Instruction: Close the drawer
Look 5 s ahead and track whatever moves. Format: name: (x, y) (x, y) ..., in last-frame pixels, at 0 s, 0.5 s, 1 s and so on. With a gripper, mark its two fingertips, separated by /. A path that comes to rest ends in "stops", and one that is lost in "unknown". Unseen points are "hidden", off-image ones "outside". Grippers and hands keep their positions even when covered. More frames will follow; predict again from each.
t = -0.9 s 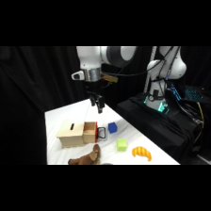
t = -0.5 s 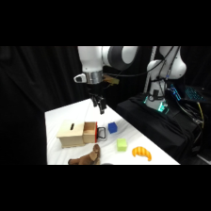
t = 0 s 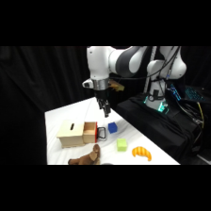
wooden drawer with red front: (90, 132) (90, 132) (90, 132) (90, 132) (89, 132) (88, 132) (85, 132) (83, 133) (80, 133) (76, 134) (73, 134)
wooden box with slotted top: (71, 134) (71, 134) (71, 134) (71, 134) (70, 134) (69, 134) (66, 134) stops
gripper: (101, 108)/(106, 116) (103, 116)/(107, 125) (103, 122)/(107, 131) (102, 124)/(105, 134) (98, 125)/(100, 135) (96, 125)/(96, 134) (93, 125)/(93, 135) (91, 125)/(91, 135) (87, 125)/(86, 135) (85, 128)/(85, 138) (81, 129)/(80, 139)

